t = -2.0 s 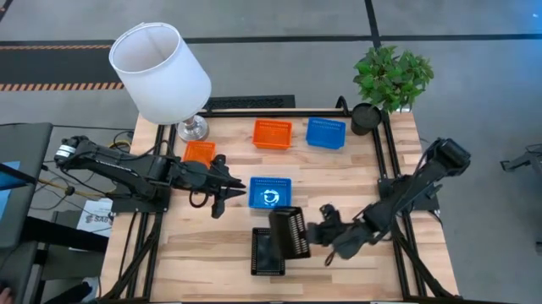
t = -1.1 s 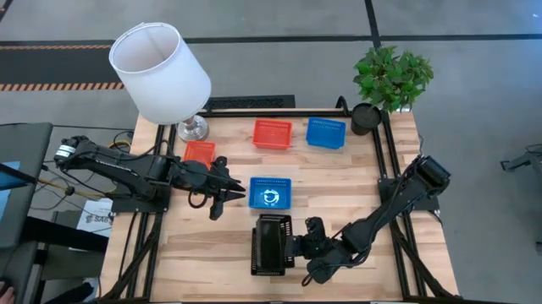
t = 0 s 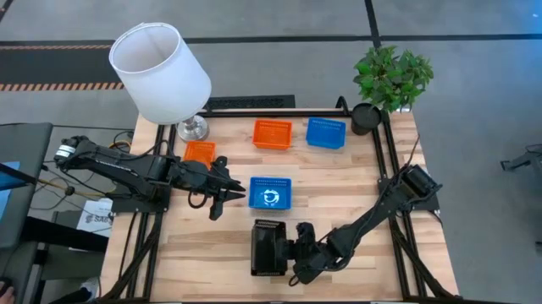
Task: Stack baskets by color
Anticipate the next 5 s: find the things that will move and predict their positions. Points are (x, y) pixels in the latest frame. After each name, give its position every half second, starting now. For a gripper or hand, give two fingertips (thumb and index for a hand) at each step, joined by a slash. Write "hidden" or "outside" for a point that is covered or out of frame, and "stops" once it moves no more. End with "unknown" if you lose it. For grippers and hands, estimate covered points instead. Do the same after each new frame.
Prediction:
human hand: (2, 292)/(12, 287) (3, 283)/(14, 287) (5, 281)/(15, 287) (4, 281)/(14, 287) (5, 279)/(14, 288) (5, 280)/(14, 288) (5, 280)/(14, 288) (5, 281)/(14, 289) (5, 281)/(14, 289) (6, 281)/(14, 288) (7, 267)/(17, 275)
robot's left gripper: (245, 191)/(245, 195) (245, 192)/(245, 196) (245, 192)/(245, 196) (245, 192)/(244, 197) (245, 192)/(245, 196) (245, 192)/(245, 196) (241, 181)/(242, 185) (219, 158)/(222, 160) (213, 162)/(223, 164) (215, 156)/(224, 160) (197, 157)/(207, 160)
robot's right gripper: (278, 248)/(279, 248) (277, 249)/(281, 249) (276, 250)/(284, 252) (283, 244)/(291, 244) (278, 250)/(278, 249) (279, 253)/(279, 253) (278, 237)/(278, 236) (311, 189)/(311, 189) (333, 162)/(333, 162) (325, 158)/(325, 158) (316, 164)/(316, 163)

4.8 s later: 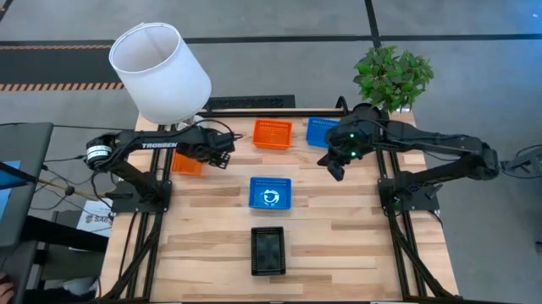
orange plastic basket: (189, 157) (189, 156) (197, 156) (223, 147) (249, 137) (274, 127) (273, 129) (272, 131) stops
human hand: (3, 277)/(12, 285) (14, 252)/(25, 261) (2, 263)/(12, 269) (3, 263)/(13, 269) (5, 262)/(14, 269) stops
robot's left gripper: (201, 154)/(211, 158) (201, 162)/(209, 165) (212, 167)/(212, 167) (241, 158)/(241, 158) (261, 142)/(261, 142) (268, 137)/(268, 137) (268, 142)/(268, 142) (266, 144)/(266, 144) (266, 141)/(266, 144) (266, 136)/(266, 148) (263, 134)/(267, 149)

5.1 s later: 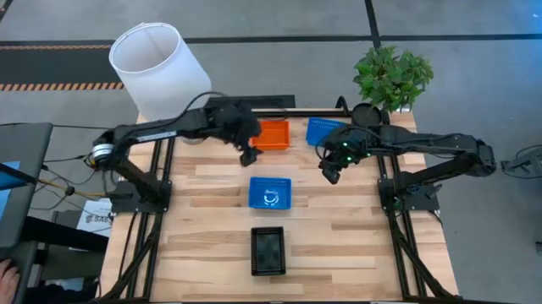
blue plastic basket: (326, 133) (326, 133) (326, 133) (326, 133) (328, 133) (326, 134) (303, 147) (280, 160) (267, 169) (269, 174) (270, 180)
robot's left gripper: (259, 137)/(263, 152) (243, 157)/(248, 171) (240, 162)/(245, 175) (243, 162)/(248, 175) (244, 166)/(248, 179) (238, 153)/(243, 167) (229, 151)/(235, 164) (227, 162)/(231, 175) (231, 169)/(230, 183) (226, 168)/(224, 183) (223, 166)/(222, 181)
robot's right gripper: (318, 167)/(320, 163) (311, 159)/(315, 150) (315, 149)/(319, 140) (318, 147)/(320, 140) (321, 145)/(322, 144) (322, 138)/(322, 138) (295, 140)/(295, 140) (270, 171)/(270, 171) (261, 185)/(261, 185) (263, 189)/(263, 189) (266, 193)/(266, 193)

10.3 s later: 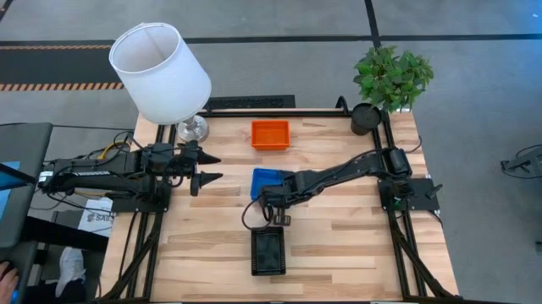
robot's left gripper: (221, 161)/(223, 174) (221, 158)/(224, 170) (221, 157)/(224, 170) (221, 157)/(224, 170) (222, 155)/(224, 169) (218, 141)/(218, 155) (202, 146)/(203, 152) (208, 157)/(208, 157) (207, 154)/(207, 154) (211, 157)/(211, 157) (208, 160)/(208, 160)
robot's right gripper: (275, 200)/(275, 200) (273, 199)/(273, 198) (275, 200)/(275, 196) (274, 200)/(275, 187) (284, 177)/(286, 164) (297, 159)/(298, 153) (326, 147)/(326, 147) (333, 156)/(333, 156) (335, 162)/(335, 162) (334, 167)/(334, 167) (338, 163)/(338, 163)

